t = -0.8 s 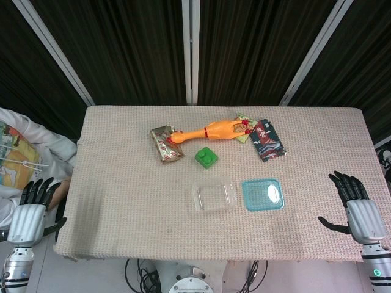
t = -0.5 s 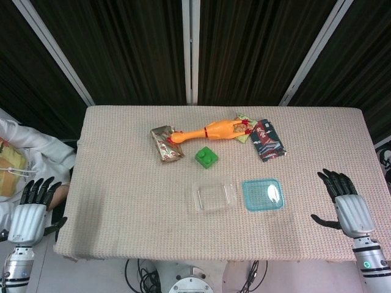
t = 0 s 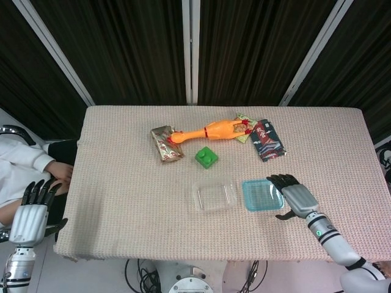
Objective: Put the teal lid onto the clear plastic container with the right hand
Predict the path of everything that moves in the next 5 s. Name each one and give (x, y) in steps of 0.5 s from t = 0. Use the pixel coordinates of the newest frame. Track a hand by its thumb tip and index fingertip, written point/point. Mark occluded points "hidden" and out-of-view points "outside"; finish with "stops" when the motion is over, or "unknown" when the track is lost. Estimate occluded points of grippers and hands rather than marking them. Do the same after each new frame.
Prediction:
teal plastic lid: (263, 195) (263, 195) (262, 194) (264, 191) (235, 193) (213, 197) stops
right robot hand: (276, 216)/(267, 178) (268, 212)/(258, 176) (264, 210)/(255, 175) (266, 209)/(257, 170) (239, 211)/(226, 172) (218, 213)/(202, 176) (218, 212)/(203, 175) (218, 211)/(204, 175) (218, 211)/(205, 175) (219, 212)/(206, 176) (224, 213)/(210, 177)

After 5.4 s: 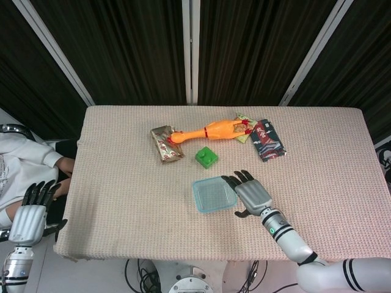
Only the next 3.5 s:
right robot hand: (235, 213)/(221, 176) (233, 214)/(219, 178) (231, 215)/(217, 179) (223, 217)/(207, 182) (207, 219)/(189, 187) (206, 220)/(188, 189) (218, 220)/(200, 187) (240, 233)/(225, 199)

